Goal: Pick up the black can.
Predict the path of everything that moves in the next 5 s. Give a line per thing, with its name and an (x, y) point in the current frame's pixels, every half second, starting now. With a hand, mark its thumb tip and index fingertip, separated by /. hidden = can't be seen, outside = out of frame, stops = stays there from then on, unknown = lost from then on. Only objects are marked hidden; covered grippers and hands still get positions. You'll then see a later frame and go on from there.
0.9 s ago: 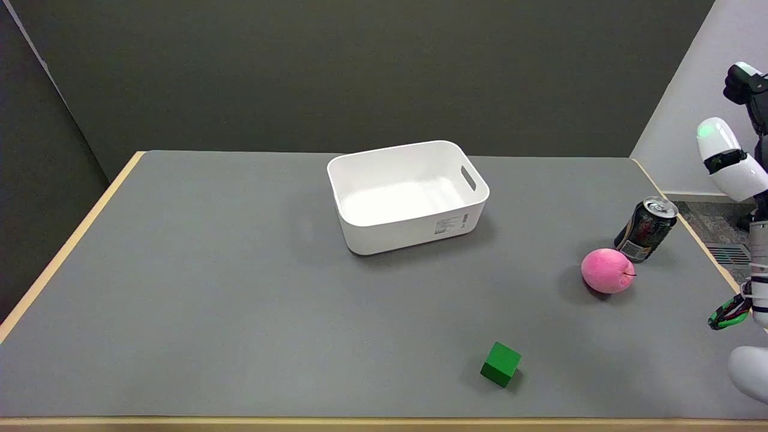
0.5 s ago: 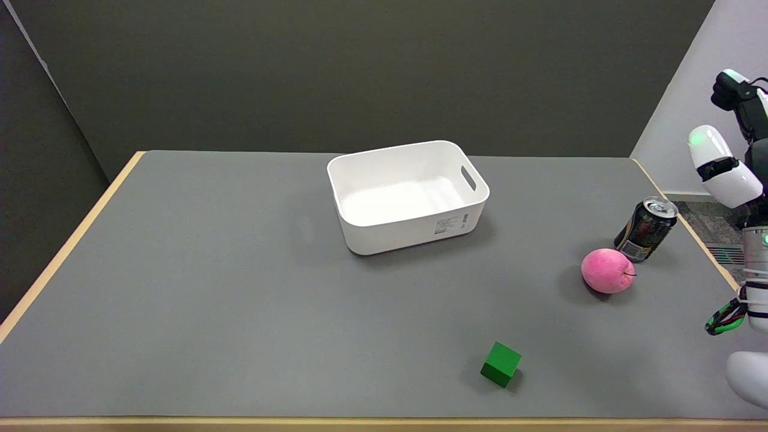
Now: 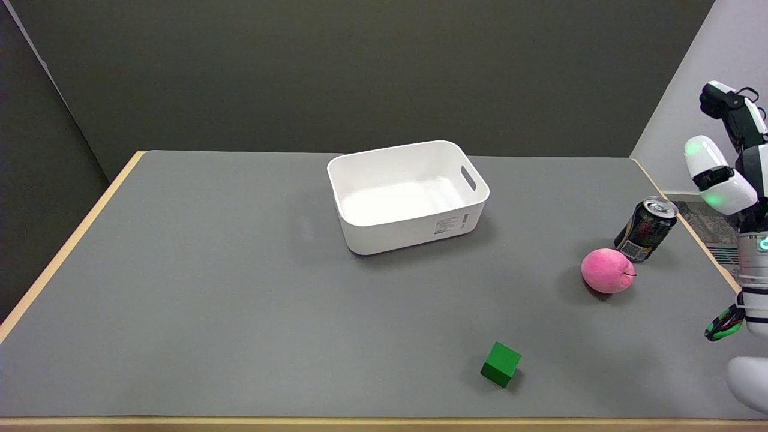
black can: (646, 229) (646, 229) (646, 229) (646, 229) (646, 229) (646, 229) (645, 228) (645, 227) (644, 226) (643, 227) (642, 210)
white and black robot hand: (694, 143)/(709, 88) (697, 152)/(706, 117) (701, 162)/(704, 146) (704, 172)/(701, 175) (683, 182)/(678, 184) (673, 192)/(670, 197) (659, 197)/(666, 199) (645, 201)/(662, 201) (631, 205)/(655, 203) (622, 205)/(642, 204) (621, 191)/(640, 188)

